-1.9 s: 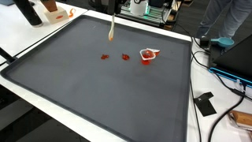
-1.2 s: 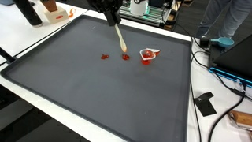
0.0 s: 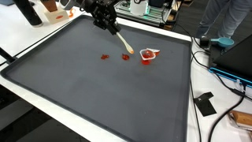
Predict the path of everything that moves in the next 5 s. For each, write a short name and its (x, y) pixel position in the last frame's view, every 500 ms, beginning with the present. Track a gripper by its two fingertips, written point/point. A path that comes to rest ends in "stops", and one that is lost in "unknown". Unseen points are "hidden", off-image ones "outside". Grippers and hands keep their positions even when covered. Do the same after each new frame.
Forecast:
cream plastic spoon: (125, 43) (124, 47) (122, 51) (121, 53) (119, 51) (119, 44) (123, 36) (128, 29) (132, 25) (135, 25) (141, 26)
gripper: (117, 34)/(120, 31) (117, 37)/(119, 36) (115, 41)/(118, 40) (116, 43)/(118, 42) (114, 41)/(117, 40) (113, 33)/(116, 32) (116, 21)/(120, 21) (121, 12)/(125, 12) (129, 8)/(135, 9) (133, 7)/(139, 8) (135, 8)/(141, 8)

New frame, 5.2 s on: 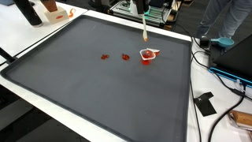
cream plastic spoon: (144, 28) (143, 37) (145, 42) (145, 45) (144, 47) (143, 50) (144, 51) (145, 53) stops
gripper: (139, 11)/(145, 11) (139, 24)/(144, 25) (143, 29)/(146, 30) (143, 32)/(146, 34) (143, 35)/(145, 36) (142, 38)/(144, 40) (143, 40)/(146, 41) (144, 41)/(146, 42) (142, 44)/(145, 44) (142, 44)/(144, 44) (140, 44)/(143, 44)

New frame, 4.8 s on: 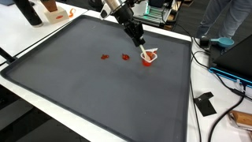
cream plastic spoon: (145, 54) (144, 54) (144, 55) (143, 55) (144, 53) (145, 53) (147, 53) (148, 52) (148, 51) (145, 47) (140, 42)
red jelly chunk: (149, 59) (149, 59) (150, 59) (150, 60) (151, 60) (152, 60) (153, 59) (154, 58) (155, 57) (152, 53) (148, 48)
gripper: (141, 44)/(143, 44) (139, 45)/(142, 44) (140, 46)/(142, 45) (139, 46)/(141, 45) (139, 45)/(141, 44) (139, 45)/(142, 43) (140, 45)/(143, 44) (141, 45)/(143, 43) (141, 43)/(143, 41) (140, 41)/(142, 39) (137, 38)/(138, 35)

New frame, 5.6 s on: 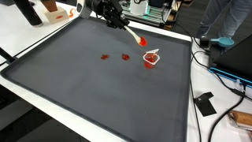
cream plastic spoon: (135, 35) (123, 28) (112, 24) (106, 25) (104, 33) (106, 40) (108, 43) (110, 40) (111, 34) (113, 28) (118, 25)
red jelly chunk: (143, 41) (130, 34) (120, 30) (113, 33) (110, 41) (115, 59) (119, 69) stops
gripper: (128, 29)/(129, 25) (117, 21)/(118, 16) (108, 16)/(108, 11) (103, 17)/(103, 12) (101, 23)/(102, 19) (103, 29)/(104, 27) (106, 32)/(108, 31) (106, 28)/(108, 28) (107, 18)/(110, 18) (110, 12)/(114, 13) (116, 6)/(121, 7)

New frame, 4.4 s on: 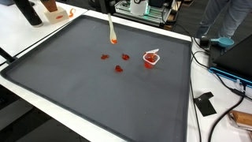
cream plastic spoon: (112, 29) (118, 25) (121, 24) (121, 24) (120, 24) (120, 27) (119, 35) (118, 42) (116, 49) (113, 51) (110, 54)
gripper: (109, 13)/(113, 14) (115, 7)/(119, 8) (119, 4)/(124, 6) (122, 6)/(128, 9) (120, 6)/(126, 10) (128, 9)/(132, 14) (129, 20)/(133, 25) (129, 32)/(132, 37) (127, 40)/(129, 45) (123, 41)/(125, 46) (118, 43)/(121, 48)

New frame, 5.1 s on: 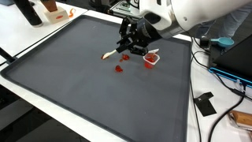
cream plastic spoon: (109, 54) (109, 55) (108, 52) (111, 47) (114, 40) (117, 38) (118, 40) (118, 45) (121, 49) (127, 52) (132, 56)
gripper: (118, 43)/(121, 48) (115, 42)/(119, 47) (112, 38)/(116, 42) (111, 30)/(116, 34) (114, 23)/(118, 26) (115, 19)/(119, 22) (116, 22)/(120, 24) (112, 30)/(116, 31) (113, 37)/(117, 37) (118, 42)/(121, 42) (123, 44)/(126, 43)

